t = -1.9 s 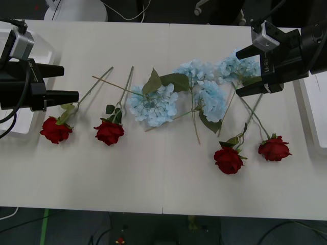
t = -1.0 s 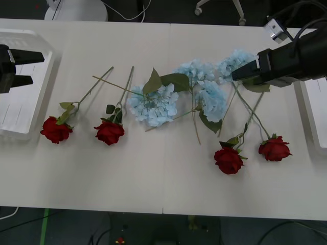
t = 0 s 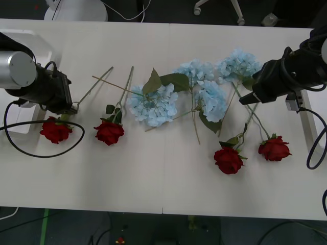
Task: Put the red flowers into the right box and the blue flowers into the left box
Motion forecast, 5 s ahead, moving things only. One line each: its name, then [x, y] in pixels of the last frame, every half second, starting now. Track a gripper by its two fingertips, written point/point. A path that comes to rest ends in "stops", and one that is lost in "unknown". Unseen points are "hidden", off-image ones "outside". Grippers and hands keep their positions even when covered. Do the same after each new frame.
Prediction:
red rose: [72, 110] [72, 111] [72, 116] [65, 92] [45, 46] [60, 27] [98, 51] [137, 64] [166, 65] [172, 65] [174, 65]
red rose: [113, 113] [113, 113] [113, 113] [116, 114] [119, 115] stops
red rose: [265, 129] [265, 129] [265, 129] [265, 129] [266, 128] [268, 127] [278, 120] [301, 105] [322, 97] hidden hidden
robot's left gripper: [70, 84]/[75, 110] [70, 98]/[75, 122] [70, 117]/[70, 122] [71, 112]/[71, 112] [26, 46]/[26, 46] [40, 16]/[40, 16] [92, 39]/[92, 39] [138, 51]/[138, 51] [165, 54]/[165, 54] [172, 53]/[172, 53] [172, 53]/[172, 53]
robot's right gripper: [253, 78]/[242, 99] [266, 104]/[254, 123] [279, 113]/[265, 132] [271, 117]/[257, 135] [270, 123]/[262, 134] [267, 130]/[267, 130] [270, 126]/[270, 126] [306, 102]/[306, 102] outside outside outside

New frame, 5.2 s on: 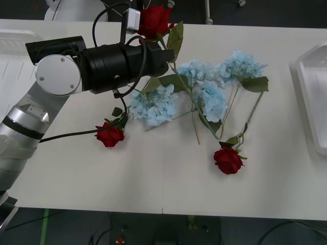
red rose: [174, 65] [175, 65] [175, 63] [175, 62] [175, 62] [175, 62] [175, 61] [190, 69] [269, 50] [324, 41] hidden
robot's left gripper: [172, 53]/[172, 53] [173, 52]/[172, 52] [173, 50]/[173, 50] [173, 48]/[173, 49] [173, 48]/[173, 48] [174, 48]/[173, 48] [175, 46]/[172, 47] [160, 49]/[146, 57] [57, 78]/[50, 81] [42, 80]/[29, 111] [102, 84]/[99, 113]
robot's right gripper: outside outside [263, 88]/[284, 78] [235, 89]/[247, 86] [204, 107]/[214, 102] [202, 119]/[207, 116] [202, 116]/[202, 116] [207, 114]/[207, 114] [280, 93]/[281, 93] outside outside

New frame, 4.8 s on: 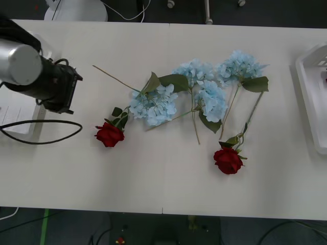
red rose: [121, 116] [120, 116] [119, 116] [118, 117] [124, 123] [84, 66] [70, 61] [102, 70] [132, 49] [152, 62] [173, 74]
blue hydrangea: [144, 97] [144, 97] [144, 97] [144, 97] [156, 117] [161, 123] stops
robot's left gripper: [80, 81]/[72, 110] [118, 86]/[122, 114] [122, 104]/[124, 130] [117, 114]/[119, 139] [117, 129]/[118, 133] [85, 78]/[85, 78] [56, 59]/[56, 60] [106, 62]/[106, 62] [149, 36]/[149, 36] [179, 57]/[178, 57] [179, 57]/[178, 57]
robot's right gripper: outside outside outside outside [291, 74]/[300, 98] [270, 92]/[263, 112] [260, 101]/[244, 114] [257, 122]/[241, 136] [249, 118]/[233, 130] [251, 126]/[234, 136] [251, 127]/[235, 138]

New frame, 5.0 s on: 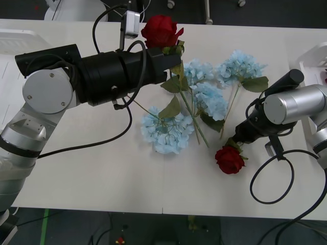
red rose: [173, 74] [173, 74] [173, 74] [173, 73] [173, 72] [173, 72] [173, 72] [176, 70] [178, 69] stops
robot's left gripper: [179, 57]/[178, 57] [178, 57]/[178, 57] [178, 57]/[178, 57] [178, 56]/[178, 56] [178, 56]/[177, 56] [178, 55]/[177, 56] [178, 55]/[177, 55] [180, 52]/[180, 52] [184, 51]/[183, 51] [184, 51]/[184, 51] [189, 48]/[181, 52]
robot's right gripper: [251, 127]/[235, 138] [243, 132]/[242, 133] [252, 135]/[250, 138] [273, 113]/[277, 138] [271, 106]/[294, 116] [270, 105]/[282, 109] [258, 108]/[260, 98] [238, 137]/[237, 120] [204, 141]/[206, 127] [197, 131]/[198, 129] [198, 128]/[198, 128]

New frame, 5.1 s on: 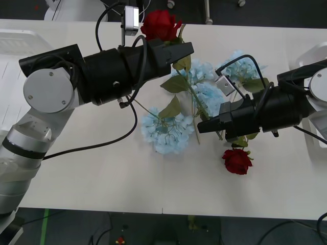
red rose: [178, 68] [195, 58] [259, 46] [322, 35] hidden hidden hidden hidden hidden hidden hidden
blue hydrangea: [160, 124] [160, 124] [160, 124] [160, 124] [160, 124] [160, 124] [160, 124] [161, 124] [165, 123] [167, 117] [159, 109]
robot's left gripper: [190, 47]/[180, 52] [123, 73]/[116, 79] [60, 112]/[53, 113] [115, 127]/[96, 121] [131, 120]/[114, 127] [118, 111]/[116, 137] [110, 99]/[118, 127] [140, 98]/[150, 125] [155, 104]/[165, 131] [167, 105]/[170, 115] [169, 112]/[169, 112]
robot's right gripper: [198, 127]/[198, 127] [208, 113]/[208, 113] [291, 100]/[291, 99] outside outside outside outside outside [325, 101]/outside [294, 116]/[293, 91] [272, 99]/[298, 107]

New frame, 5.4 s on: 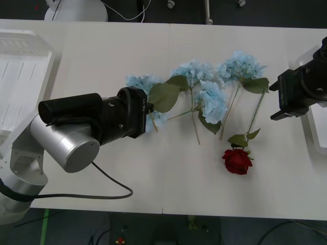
red rose: [243, 139] [243, 139] [243, 139] [243, 139] [243, 139] [243, 139] [245, 141] [253, 148] [270, 142] [290, 128] [299, 120]
blue hydrangea: [152, 102] [129, 85] [54, 60] [6, 56] [2, 69] [4, 87] stops
blue hydrangea: [198, 107] [198, 107] [198, 107] [198, 107] [198, 107] [198, 107] [198, 107] [199, 107] [195, 121] [190, 142] [191, 152]
robot's left gripper: [154, 107]/[154, 107] [127, 90]/[127, 90] [57, 64]/[56, 64] outside outside outside [12, 62]/outside [87, 84]/[61, 83] [132, 111]/[113, 94] [143, 117]/[125, 99] [118, 94]/[97, 82]
robot's right gripper: [271, 91]/[275, 117] [288, 95]/[272, 108] [279, 110]/[260, 118] [263, 117]/[244, 126] [260, 123]/[242, 132] [255, 124]/[237, 133] [250, 128]/[242, 132] [245, 133]/[244, 133] [256, 132]/[255, 132] [286, 133]/[287, 133] [312, 110]/[313, 110]

